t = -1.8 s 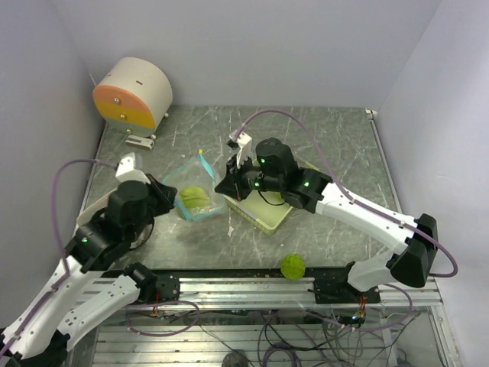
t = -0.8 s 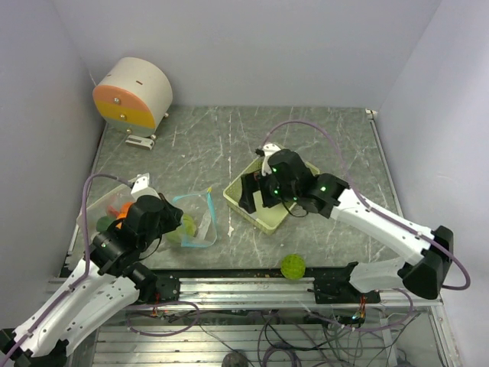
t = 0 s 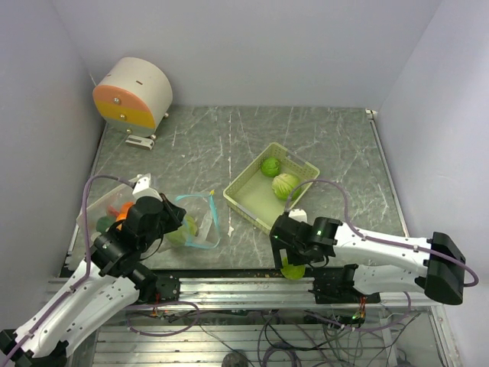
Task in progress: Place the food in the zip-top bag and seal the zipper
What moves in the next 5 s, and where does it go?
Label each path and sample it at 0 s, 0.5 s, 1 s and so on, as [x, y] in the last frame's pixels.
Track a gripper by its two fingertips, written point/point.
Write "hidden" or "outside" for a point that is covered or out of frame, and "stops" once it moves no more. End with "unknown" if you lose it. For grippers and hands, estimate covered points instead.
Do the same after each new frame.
bumpy lime-green fruit: [293, 267] [256, 244] [220, 225] [196, 214] [197, 212] [200, 215] [203, 219] [203, 219] [203, 219] hidden [199, 219]
pale green cabbage: [286, 187] [286, 187] [286, 187] [286, 187] [286, 187] [286, 187] [287, 187] [280, 185] [258, 178] [221, 207] [200, 212]
robot's right gripper: [278, 265]/[306, 260] [278, 260]/[295, 257] [206, 233]/[219, 224] [188, 213]/[203, 204] [187, 206]/[212, 194] [215, 183]/[242, 176] [270, 175]/[297, 175] [281, 180]/[295, 179] [262, 170]/[270, 169] [202, 217]/[207, 211] [190, 204]/[198, 199]

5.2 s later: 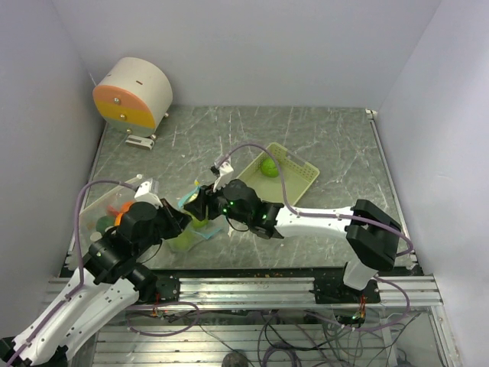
clear zip-top bag with blue zipper: [193, 222] [182, 229] [186, 228] [190, 227] [191, 221] [191, 208] [187, 195] [199, 208] [203, 207] [197, 204] [196, 205]
bumpy lime-green fruit: [199, 219] [196, 222] [199, 220] [202, 220] [200, 213] [191, 198] [194, 184] [206, 193] [206, 198] [197, 197] [196, 197]
pale green cabbage: [196, 209] [175, 238] [178, 238] [180, 240] [184, 233] [191, 217] [197, 208] [213, 217] [200, 224] stops
ridged green leafy vegetable: [181, 239] [170, 239] [177, 233] [184, 227] [186, 221] [185, 213] [183, 203] [194, 213] [194, 211] [189, 216] [188, 216]
robot's left gripper: [191, 217]/[191, 217] [185, 207]/[185, 207] [183, 213]/[183, 213] [180, 214]/[180, 214] [174, 214]/[174, 214] [176, 211]/[176, 211] [172, 194]/[172, 194] [191, 218]/[191, 218] [187, 199]/[187, 199] stops
robot's right gripper: [186, 206]/[196, 201] [178, 215]/[195, 207] [182, 208]/[204, 198] [206, 215]/[227, 205] [208, 211]/[209, 211] [191, 191]/[192, 191] [197, 182]/[197, 181] [206, 198]/[209, 196] [226, 165]/[251, 158] [254, 171]/[280, 169] [262, 166]/[285, 166]

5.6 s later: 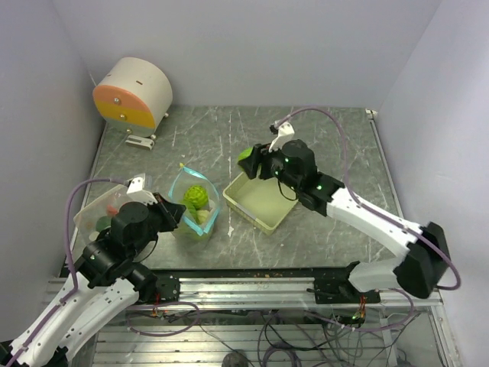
clear zip-top bag with blue zipper: [194, 205] [193, 205] [195, 205] [197, 206] [202, 204] [212, 195] [220, 193] [224, 200] [225, 201] [225, 210] [222, 220]
bumpy lime-green fruit: [195, 197] [194, 198] [194, 197] [196, 196] [199, 193] [199, 181] [199, 179] [198, 190] [196, 191] [201, 203] [203, 219]
pale green cabbage: [197, 222] [197, 222] [197, 222] [198, 222] [201, 220] [204, 208] [210, 204] [219, 212] [222, 212] [223, 223] [223, 233]
small round green vegetable: [248, 159] [209, 185] [202, 198] [208, 204] [212, 200] [220, 187] [223, 182] [221, 190] [219, 193] [220, 201] [221, 209]
ridged green leafy vegetable: [188, 216] [188, 215] [189, 214] [191, 213] [196, 211] [209, 201] [215, 198] [212, 203] [209, 203] [213, 214] [215, 225]
robot's left gripper: [184, 206]/[184, 206] [183, 207]/[183, 207] [183, 207]/[183, 207] [187, 205]/[187, 205] [191, 204]/[191, 204] [169, 190]/[192, 192] [135, 195]/[161, 214] [182, 189]/[201, 217] [201, 187]/[215, 219] [211, 188]/[219, 207] [218, 193]/[223, 206]
robot's right gripper: [243, 161]/[258, 157] [199, 197]/[208, 185] [192, 198]/[210, 180] [169, 159]/[195, 149] [186, 170]/[193, 168] [193, 169]/[195, 168] [195, 168]/[196, 167] [203, 182]/[203, 180] [203, 188]/[203, 186] [200, 196]/[200, 194] [199, 197]/[198, 195]

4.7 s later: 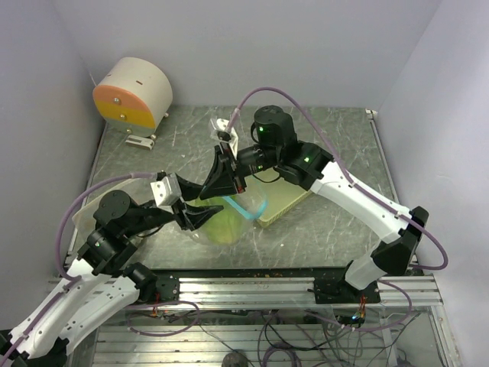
clear zip-top bag with blue zipper: [225, 215] [220, 223] [216, 228] [215, 248] [215, 251] [215, 251] [215, 251] [213, 251] [213, 236] [214, 222] [213, 205]
bumpy lime-green fruit: [203, 208] [200, 224] [194, 229] [193, 247] [193, 250] [193, 250] [193, 250] [193, 250] [193, 238] [193, 226] [192, 212]
pale green cabbage: [224, 228] [221, 235] [214, 238] [207, 231] [206, 229] [206, 229] [206, 229] [206, 229] [208, 218] [210, 207] [211, 193]
small round green vegetable: [220, 205] [219, 211] [212, 214] [215, 231] [215, 234] [215, 234] [215, 234] [215, 234] [216, 222] [216, 211] [216, 197]
ridged green leafy vegetable: [215, 219] [215, 229] [216, 236] [221, 253] [222, 255] [222, 255] [222, 255] [222, 255] [221, 243] [220, 231] [219, 216]
robot's left gripper: [217, 190]/[223, 207] [220, 197]/[221, 201] [213, 197]/[216, 202] [210, 207]/[210, 207] [186, 194]/[200, 215] [179, 193]/[196, 214] [170, 193]/[191, 216] [171, 193]/[192, 216] [177, 194]/[196, 218] [186, 203]/[198, 228] [191, 212]/[201, 242]
robot's right gripper: [200, 196]/[199, 194] [199, 199]/[199, 197] [199, 196]/[198, 183] [216, 172]/[222, 153] [224, 233]/[233, 215] [231, 305]/[236, 275] [229, 273]/[244, 242] [229, 272]/[250, 248] [217, 281]/[235, 263] [215, 248]/[216, 247] [210, 197]/[211, 197]

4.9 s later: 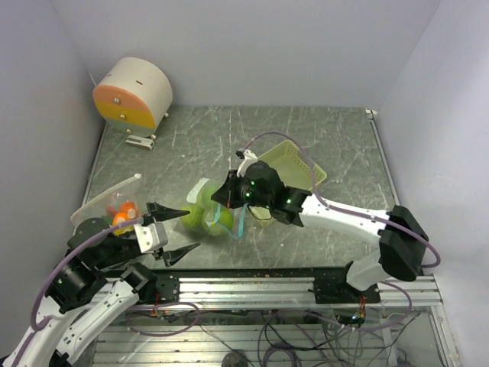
clear zip-top bag with blue zipper: [214, 209] [218, 197] [222, 193] [224, 194] [223, 198] [220, 203] [218, 207] [216, 213] [213, 221] [209, 222] [208, 223]
bumpy lime-green fruit: [193, 216] [197, 200] [200, 193] [200, 194] [198, 200] [195, 208] [192, 215] [192, 225] [190, 238] [185, 238] [182, 240]
pale green cabbage: [212, 196] [214, 200] [216, 204] [218, 205] [218, 209] [218, 214] [217, 219] [218, 225] [219, 236] [214, 236] [212, 237]
small round green vegetable: [216, 200] [217, 186] [219, 179] [221, 179] [221, 183] [221, 189] [222, 194] [220, 201] [218, 213] [211, 210] [209, 211]
ridged green leafy vegetable: [219, 221] [223, 207] [226, 202] [228, 202] [225, 205] [220, 209] [216, 213] [220, 221] [224, 233] [218, 234] [216, 236]
robot's left gripper: [190, 212]/[200, 243] [204, 204]/[212, 233] [199, 183]/[213, 210] [204, 176]/[217, 203] [209, 183]/[216, 197] [215, 188]/[215, 188] [204, 186]/[204, 186] [202, 192]/[202, 192] [206, 204]/[206, 204] [200, 211]/[200, 211] [200, 213]/[200, 213]
robot's right gripper: [212, 197]/[212, 197] [211, 177]/[211, 177] [208, 164]/[209, 164] [210, 164]/[210, 164] [210, 164]/[210, 164] [210, 164]/[210, 164] [219, 171]/[221, 171] [238, 186]/[240, 172] [215, 202]/[214, 186] [221, 196]/[227, 181] [233, 197]/[242, 189]

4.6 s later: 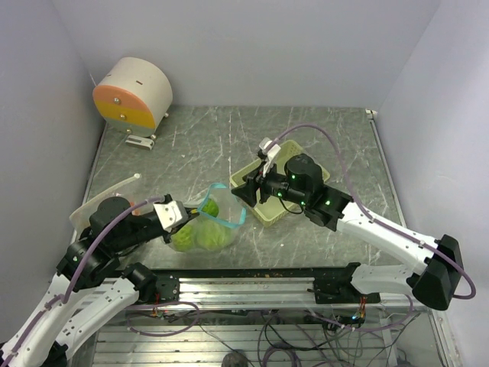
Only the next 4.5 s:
clear zip-top bag with blue zipper: [208, 222] [208, 223] [208, 226] [221, 205] [219, 207] [218, 209] stops
bumpy lime-green fruit: [183, 238] [182, 241] [180, 241] [223, 209] [207, 217] [191, 224] stops
pale green cabbage: [212, 236] [212, 238] [209, 242] [224, 217] [219, 220] [214, 223] stops
small round green vegetable: [209, 209] [209, 213] [212, 215] [220, 193] [216, 197] [212, 201] [213, 202] [214, 203] hidden hidden
ridged green leafy vegetable: [216, 234] [215, 237] [213, 241] [208, 217] [210, 217] [212, 218] stops
robot's left gripper: [199, 212]/[199, 212] [199, 213]/[199, 213] [198, 213]/[198, 213] [189, 210]/[189, 210] [190, 210]/[190, 210] [197, 205]/[197, 205] [201, 206]/[201, 206] stops
robot's right gripper: [232, 190]/[242, 179] [236, 205]/[243, 199] [232, 222]/[232, 220] [251, 188]/[252, 188] [264, 192]/[265, 192] [257, 191]/[272, 177] [224, 207]/[228, 190] [208, 206]/[208, 194] [201, 211]/[200, 205] [199, 212]/[198, 206]

